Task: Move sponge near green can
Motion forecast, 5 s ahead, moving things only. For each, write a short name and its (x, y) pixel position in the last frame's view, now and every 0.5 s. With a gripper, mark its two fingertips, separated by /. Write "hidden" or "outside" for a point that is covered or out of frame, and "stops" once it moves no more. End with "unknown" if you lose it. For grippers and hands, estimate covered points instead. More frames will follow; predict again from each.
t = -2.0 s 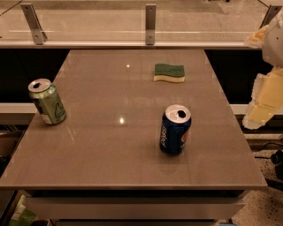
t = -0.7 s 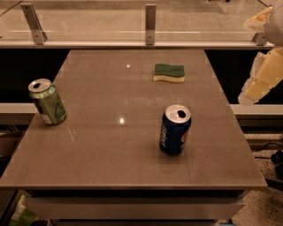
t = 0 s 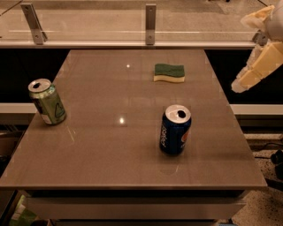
robot gripper: (235, 88)/(242, 21) (232, 85)/(240, 22) (229, 84)/(238, 25) (228, 83)/(236, 28) (226, 83)/(234, 31) (220, 83)/(229, 35) (217, 85)/(225, 40) (214, 85)/(221, 44) (211, 85)/(215, 45) (207, 83)/(210, 45) (202, 82)/(208, 46)

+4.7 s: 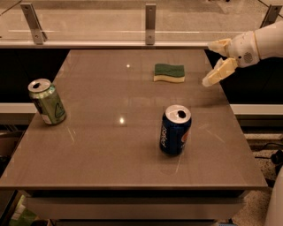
robot gripper: (205, 83)/(209, 45) (201, 82)/(207, 46) (196, 81)/(204, 48) (191, 82)/(200, 49) (187, 83)/(195, 51) (182, 84)/(191, 51) (178, 85)/(186, 53) (175, 86)/(183, 55) (173, 90)/(180, 58) (169, 86)/(173, 64) (167, 83)/(170, 66)

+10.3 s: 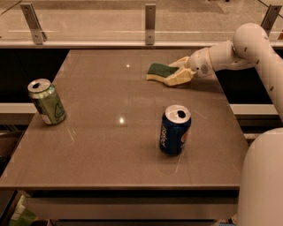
green and yellow sponge: (163, 74) (163, 74) (163, 74) (162, 70) (161, 60) (159, 54) (157, 53) (153, 55) (146, 60) (132, 69) (120, 77)
robot gripper: (165, 82)/(170, 66) (165, 82)/(170, 66) (165, 82)/(170, 66) (165, 78)/(170, 62) (165, 68)/(170, 50) (164, 62)/(168, 43) (162, 61)/(165, 41) (158, 64)/(161, 43) (152, 69)/(155, 47) (138, 78)/(144, 56) (125, 86)/(132, 64)

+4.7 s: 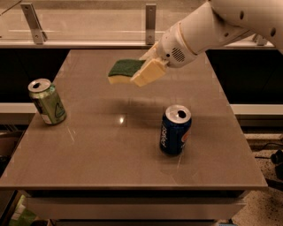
green and yellow sponge: (128, 72) (116, 79) (104, 86) (100, 90) (95, 93) (91, 96) (88, 99) (84, 102) stops
robot gripper: (134, 81)/(140, 59) (121, 89)/(128, 66) (109, 96)/(117, 74) (104, 100)/(112, 78) (99, 103)/(107, 81) (95, 106)/(103, 85) (91, 109)/(99, 88) (88, 112)/(95, 91) (86, 116)/(96, 89) (86, 121)/(99, 85) (85, 125)/(103, 82)

